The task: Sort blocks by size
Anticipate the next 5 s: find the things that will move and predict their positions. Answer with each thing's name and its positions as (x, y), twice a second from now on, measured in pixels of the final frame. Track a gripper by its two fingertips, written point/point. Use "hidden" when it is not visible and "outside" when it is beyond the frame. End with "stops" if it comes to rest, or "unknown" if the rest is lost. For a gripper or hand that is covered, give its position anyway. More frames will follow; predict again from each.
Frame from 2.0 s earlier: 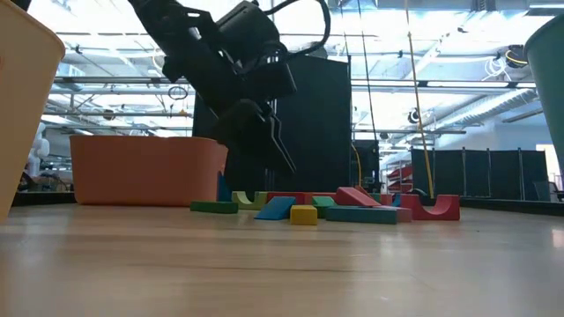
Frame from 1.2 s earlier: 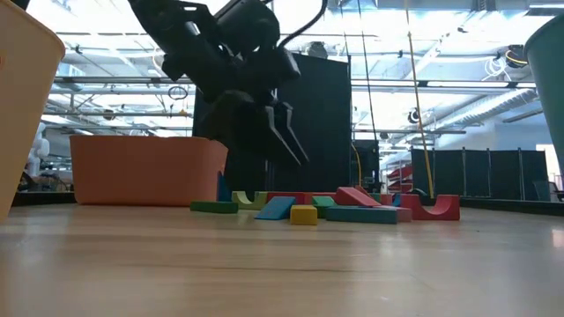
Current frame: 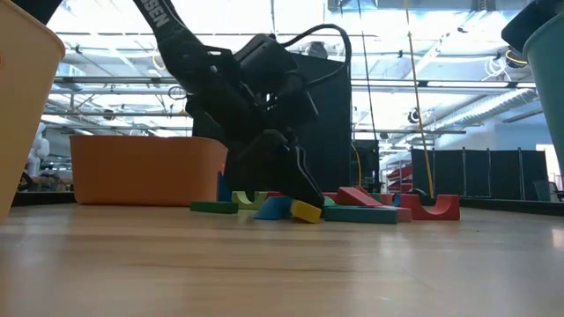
long green block: (330, 212) (330, 212) (330, 212) (330, 212) (330, 212) (330, 212) (328, 207) (331, 158) (335, 134) (339, 119) (343, 104)
long yellow block: (306, 211) (300, 210) (276, 215) (271, 216) stops
blue wedge block: (273, 208) (269, 208) (252, 208) stops
robot's left gripper: (320, 205)/(317, 209) (309, 213)/(307, 217) (306, 185)/(300, 186) (311, 187)/(305, 189) (315, 195)/(308, 198) (315, 212)/(311, 216) (312, 206)/(310, 207) (316, 158)/(314, 154) (316, 141)/(314, 132) (324, 116)/(323, 102) (328, 104)/(326, 90)
robot's right gripper: outside outside outside outside outside outside/(557, 37) (502, 45)/(481, 57) (425, 93)/(416, 87) (381, 111)/(372, 94) (375, 116)/(364, 96) (360, 101)/(355, 89)

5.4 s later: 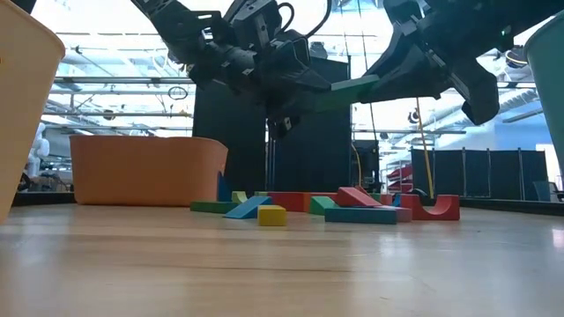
long green block: (346, 92) (347, 83) (370, 62) (406, 46) hidden hidden hidden hidden hidden hidden hidden
robot's left gripper: (329, 103)/(327, 88) (334, 97)/(328, 70) (320, 70)/(312, 43) (318, 72)/(313, 55) (311, 85)/(308, 75) (320, 133)/(315, 131) (334, 146)/(328, 146) (338, 152)/(331, 154) (347, 200)/(343, 208) (345, 208)/(342, 214) (345, 209)/(343, 212)
robot's right gripper: (359, 98)/(357, 94) (358, 96)/(356, 91) (376, 57)/(374, 55) (452, 43)/(447, 47) outside outside outside outside outside outside outside

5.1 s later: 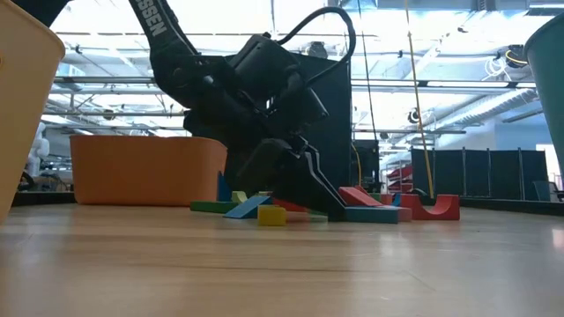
long blue block: (362, 215) (364, 215) (365, 215) (365, 215) (365, 215) (365, 215) (365, 215) (363, 213) (360, 185) (356, 123) (355, 87)
robot's left gripper: (345, 208)/(343, 213) (347, 202)/(345, 206) (341, 178)/(340, 180) (340, 186)/(337, 191) (343, 182)/(341, 187) (347, 191)/(346, 197) (348, 210)/(346, 217) (347, 213)/(346, 216) (341, 183)/(341, 182) (339, 119)/(337, 111) (335, 94)/(332, 82)
robot's right gripper: outside outside outside/(538, 27) outside/(536, 25) outside/(536, 25) outside/(536, 25) outside/(536, 26) outside/(536, 26) (505, 20)/(485, 31) (419, 51)/(411, 49) (400, 54)/(385, 39)

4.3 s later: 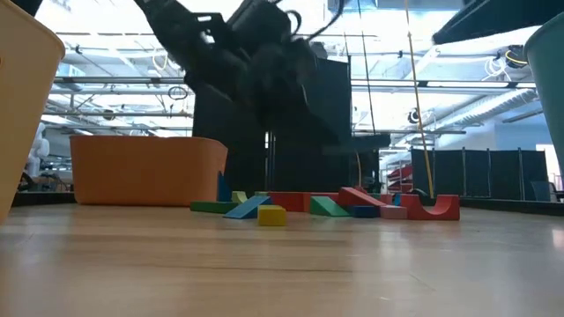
long blue block: (357, 144) (355, 92) (354, 80) (353, 68) (354, 67) (355, 63) (358, 53) hidden hidden hidden hidden
robot's left gripper: (338, 142)/(337, 137) (336, 99)/(333, 88) (337, 87)/(333, 74) (336, 79)/(331, 65) (336, 82)/(331, 64) (339, 79)/(331, 62) (342, 72)/(332, 53) (332, 52)/(322, 31) (323, 81)/(317, 68) (304, 119)/(303, 113) (297, 127)/(295, 125)
robot's right gripper: (445, 40)/(435, 42) (403, 41)/(391, 32) (383, 67)/(370, 51) (361, 74)/(353, 63) (356, 70)/(354, 67) (360, 62)/(358, 59) (377, 28)/(375, 25) outside outside outside outside

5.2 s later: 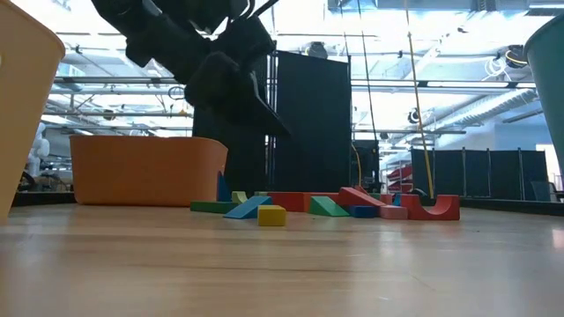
long yellow block: (271, 216) (271, 216) (271, 216) (271, 216) (271, 216) (271, 216) (271, 216) (271, 216) (271, 216) (271, 215) (275, 202)
robot's left gripper: (291, 136)/(287, 136) (269, 158)/(249, 167) (273, 167)/(257, 176) (241, 164)/(235, 169) (223, 167)/(218, 172) (223, 166)/(216, 170) (232, 154)/(225, 156) stops
robot's right gripper: outside outside outside/(540, 0) (374, 55)/(375, 64) (307, 105)/(309, 111) (268, 163)/(270, 160) (278, 182)/(273, 176) (266, 206)/(269, 198) (266, 212)/(268, 208) (272, 218)/(273, 212) (273, 211)/(273, 206)

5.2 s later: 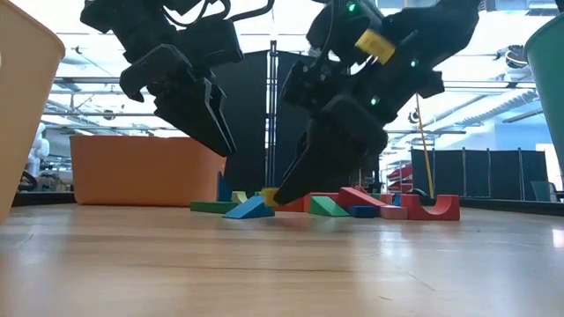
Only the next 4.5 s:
long yellow block: (276, 197) (315, 144) (389, 77) hidden hidden hidden hidden hidden hidden hidden
robot's left gripper: (234, 152)/(226, 153) (237, 150)/(230, 151) (244, 145)/(238, 145) (246, 144)/(242, 144) (250, 142)/(246, 141) (252, 145)/(249, 145) (263, 136)/(261, 135) (265, 134)/(263, 133) (268, 131)/(266, 129) (270, 128)/(269, 127)
robot's right gripper: (278, 197)/(277, 195) (322, 141)/(308, 153) (402, 66)/(372, 101) (517, 16)/(463, 80) outside outside outside outside outside outside

